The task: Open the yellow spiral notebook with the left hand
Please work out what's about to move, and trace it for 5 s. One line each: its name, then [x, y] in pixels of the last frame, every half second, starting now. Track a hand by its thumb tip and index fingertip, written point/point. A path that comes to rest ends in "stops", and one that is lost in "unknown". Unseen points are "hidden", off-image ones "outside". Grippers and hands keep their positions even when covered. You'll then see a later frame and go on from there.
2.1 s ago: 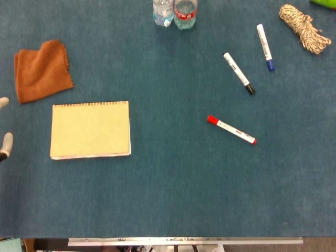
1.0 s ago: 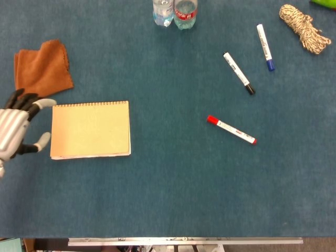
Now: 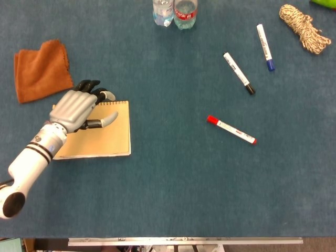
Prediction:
yellow spiral notebook: [91, 130] [91, 130] [92, 140] [92, 140] [92, 140] [92, 140] [92, 139] [92, 137] stops
left robot hand: [117, 113]/[114, 99] [121, 115]/[116, 103] [125, 128]/[122, 115] [111, 161]/[116, 130] [61, 167]/[79, 128] [65, 166]/[84, 128] [61, 154]/[80, 117] [57, 149]/[80, 108] [48, 138]/[63, 97] [57, 132]/[69, 89] [54, 138]/[64, 96]

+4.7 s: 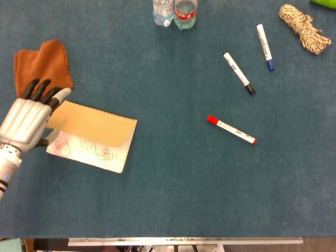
yellow spiral notebook: [92, 137] [92, 137] [92, 137] [92, 137] [90, 140] [81, 148] [72, 152] [72, 152] [72, 152] [72, 152] [79, 151]
left robot hand: [58, 131]/[70, 90] [51, 142]/[59, 101] [102, 143]/[118, 107] [113, 144]/[130, 108] [118, 152]/[137, 115] [110, 169]/[130, 131] [96, 174]/[116, 133] [55, 154]/[75, 113] [33, 155]/[55, 118] [28, 159]/[49, 123] [38, 155]/[59, 120]

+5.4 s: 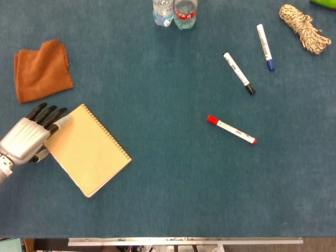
yellow spiral notebook: [86, 151] [105, 148] [116, 146] [116, 146] [116, 146] [116, 146] [116, 146] [112, 146] [93, 141] [87, 140] [87, 140]
left robot hand: [48, 151]/[69, 118] [68, 141]/[92, 108] [79, 140]/[103, 106] [90, 162]/[115, 126] [123, 180]/[154, 151] [135, 185]/[167, 161] [133, 186]/[167, 165] [126, 188]/[160, 169] [103, 188]/[136, 167] [92, 175]/[127, 152] [69, 156]/[105, 131]

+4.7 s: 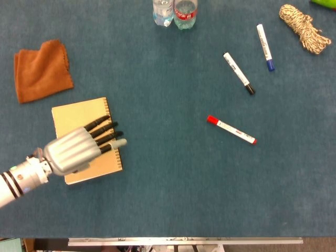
yellow spiral notebook: [87, 140] [87, 140] [87, 140] [87, 140] [94, 139] [101, 138] [102, 136] [105, 134] [112, 131] [122, 128] [124, 128]
left robot hand: [88, 166]/[126, 141] [56, 150]/[91, 124] [56, 153]/[89, 127] [62, 154]/[95, 127] [71, 156]/[106, 124] [80, 158]/[98, 143] [101, 150]/[113, 137] [133, 139]/[147, 122] [152, 139]/[172, 112] [165, 140]/[184, 112] [149, 137]/[167, 108]

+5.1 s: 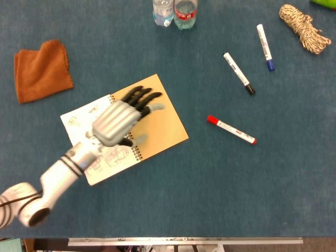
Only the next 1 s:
left robot hand: [146, 137]/[163, 107] [69, 132]/[77, 95] [7, 148]/[0, 113]

